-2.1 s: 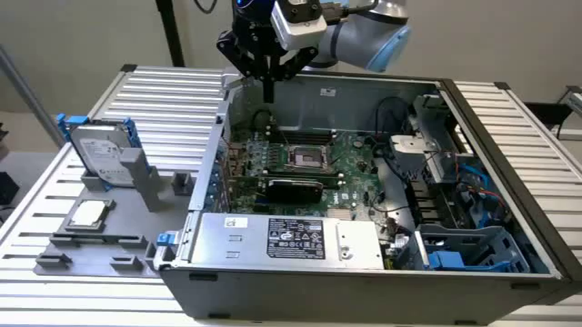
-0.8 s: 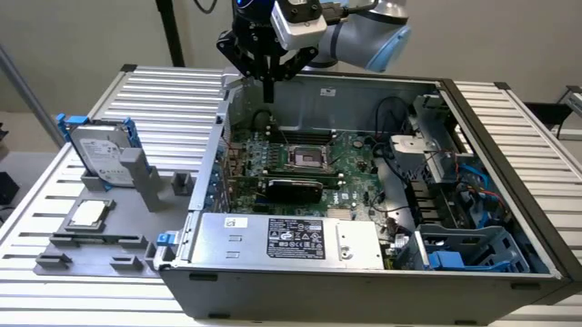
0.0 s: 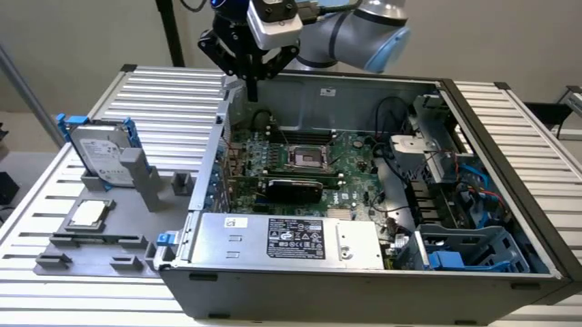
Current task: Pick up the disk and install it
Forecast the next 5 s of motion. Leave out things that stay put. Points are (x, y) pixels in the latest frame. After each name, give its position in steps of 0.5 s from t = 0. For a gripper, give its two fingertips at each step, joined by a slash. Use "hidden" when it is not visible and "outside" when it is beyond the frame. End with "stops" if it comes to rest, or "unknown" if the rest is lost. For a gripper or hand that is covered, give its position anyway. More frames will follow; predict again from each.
gripper: (253, 98)/(252, 98) (237, 98)/(236, 98) (221, 97)/(221, 97) (206, 96)/(205, 96) (190, 96)/(190, 96) (174, 95)/(174, 95) (159, 94)/(159, 94) (145, 93)/(144, 93) (130, 93)/(130, 93) (115, 93)/(115, 93) (100, 93)/(100, 93)

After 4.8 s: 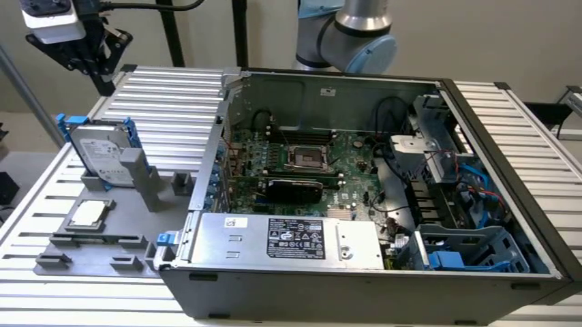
gripper: (107, 93)/(106, 93) (91, 93)/(91, 93) (76, 93)/(76, 93) (62, 93)/(62, 93) stops

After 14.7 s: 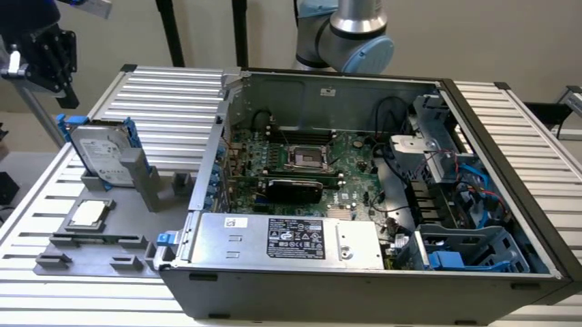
gripper: (70, 106)/(70, 107) (73, 103)/(67, 111) (76, 98)/(63, 115) (78, 101)/(63, 120) (81, 105)/(67, 125) (85, 108)/(71, 128) (88, 112)/(73, 132) (88, 116)/(73, 136) (89, 120)/(74, 140) (92, 125)/(77, 145) (93, 129)/(80, 149)

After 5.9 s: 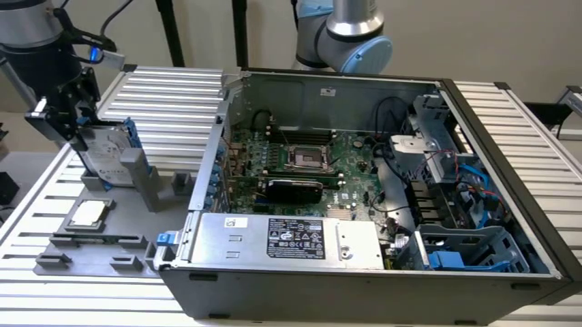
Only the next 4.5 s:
gripper: (95, 130)/(82, 150) (94, 133)/(84, 149) (93, 133)/(83, 149) (93, 135)/(84, 148) (92, 136)/(85, 148) (91, 139)/(85, 148) stops

